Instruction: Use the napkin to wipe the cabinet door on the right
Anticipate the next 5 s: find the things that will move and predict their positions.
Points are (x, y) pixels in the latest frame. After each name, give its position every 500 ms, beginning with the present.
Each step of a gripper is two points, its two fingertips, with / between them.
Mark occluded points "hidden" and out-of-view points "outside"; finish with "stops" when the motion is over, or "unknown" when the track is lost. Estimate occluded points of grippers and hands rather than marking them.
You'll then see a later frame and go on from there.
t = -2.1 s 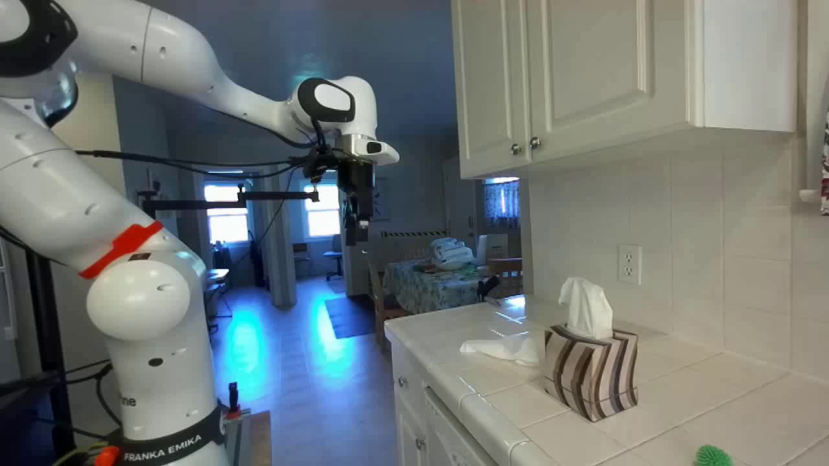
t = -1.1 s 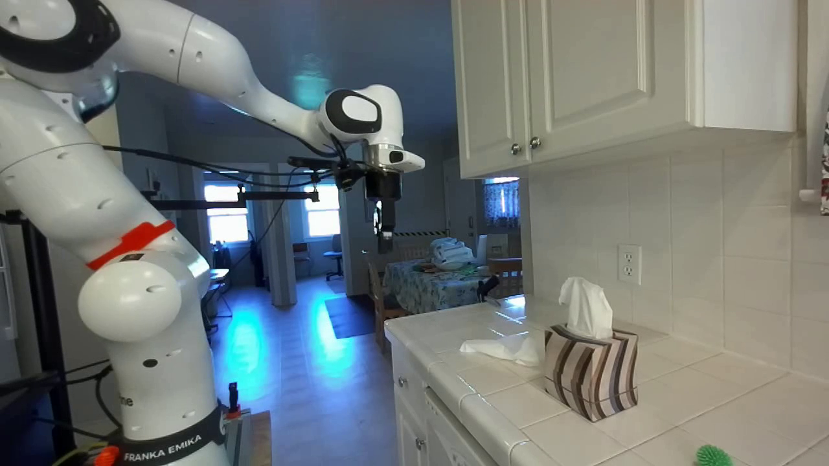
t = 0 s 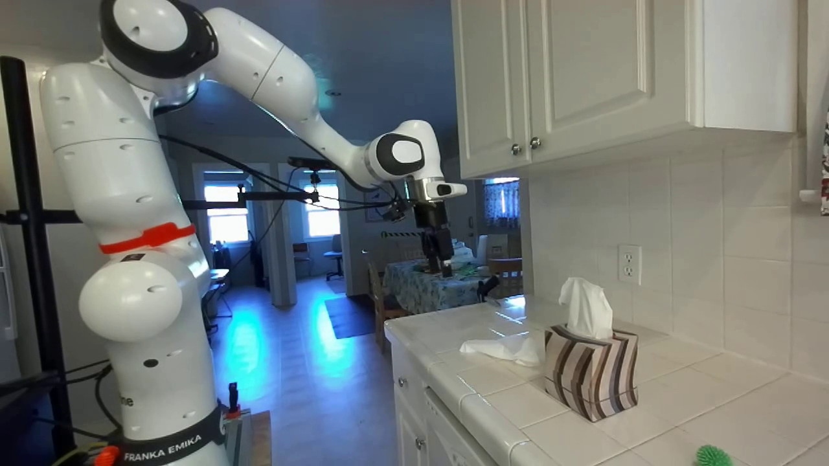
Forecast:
white paper napkin: (505, 349) (505, 349) (505, 349) (505, 349) (505, 349) (505, 349) (506, 350) (506, 352) (503, 347) (510, 330) (521, 303)
gripper: (449, 275)/(437, 272) (478, 290)/(462, 285) (498, 310)/(475, 303) (505, 321)/(481, 313) (510, 335)/(485, 327) (517, 340)/(489, 333) (519, 347)/(493, 342) (505, 350)/(496, 348) (494, 342)/(494, 342) (504, 315)/(504, 315) (514, 288)/(513, 288)

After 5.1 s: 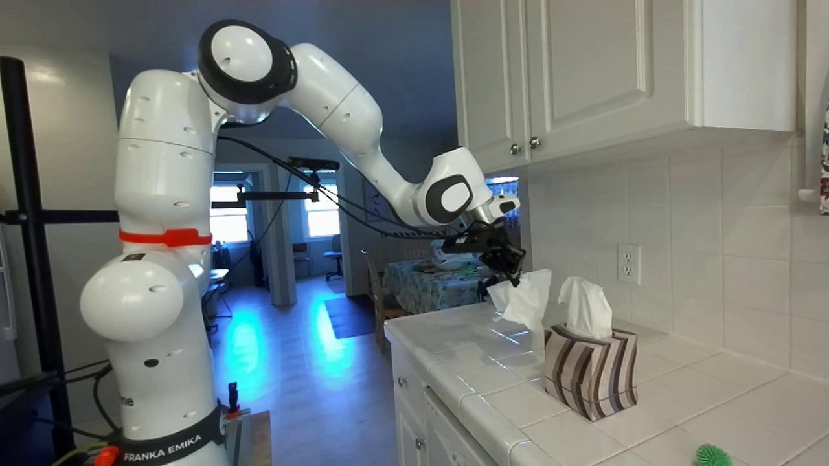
white paper napkin: (522, 299) (546, 272) (554, 241) (559, 228) (564, 214) (569, 201) (571, 191) (572, 181) (577, 162) (593, 154) (613, 154)
gripper: (517, 285)/(517, 285) (538, 256)/(537, 256) (544, 227)/(544, 228) (547, 209)/(547, 209) (548, 205)/(548, 205) (561, 185)/(561, 185) (567, 170)/(567, 170) (569, 159)/(568, 159) (577, 140)/(577, 140) (591, 129)/(590, 129) (612, 127)/(612, 127)

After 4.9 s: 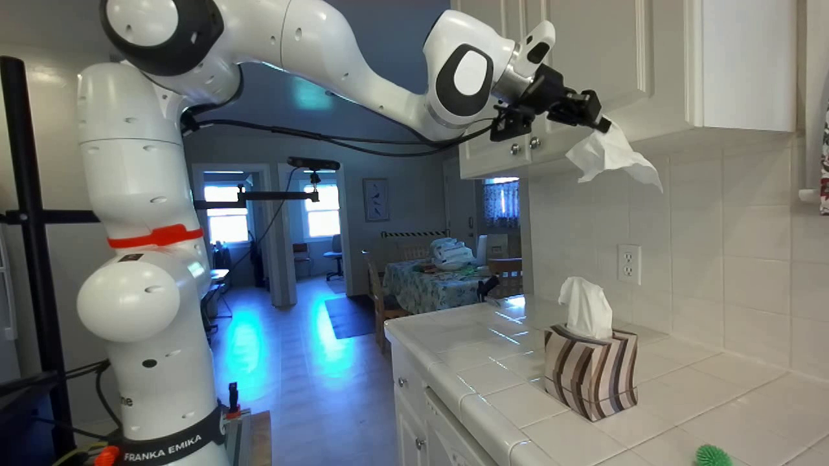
white paper napkin: (610, 154) (614, 153) (601, 157) (587, 164) (595, 162) (607, 157) (620, 151) (625, 154) (608, 161) (590, 168) (580, 168)
gripper: (609, 127)/(609, 127) (613, 128)/(613, 128) (605, 133)/(604, 133) (587, 141)/(587, 141) (576, 144)/(575, 144) (583, 141)/(582, 141) (618, 125)/(617, 125) (623, 129)/(622, 129) (607, 138)/(607, 138) (586, 146)/(586, 146) (580, 148)/(580, 148)

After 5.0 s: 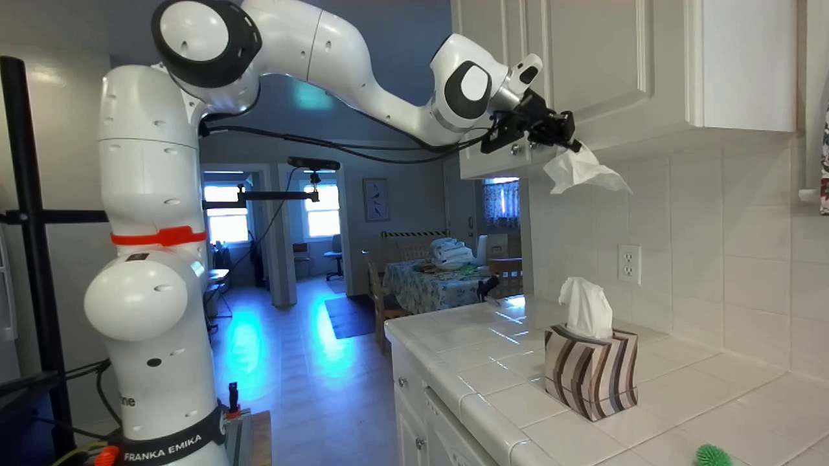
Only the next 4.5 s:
white paper napkin: (580, 168) (583, 168) (607, 156) (625, 156) (593, 191) (565, 220) (538, 248) (519, 279) (528, 321) (538, 360)
gripper: (580, 148)/(580, 148) (582, 146)/(581, 147) (605, 130)/(605, 130) (622, 132)/(621, 132) (597, 164)/(597, 164) (555, 208)/(555, 208) (539, 235)/(539, 235) (526, 254)/(525, 254) (527, 262)/(515, 260) (531, 260)/(505, 256)

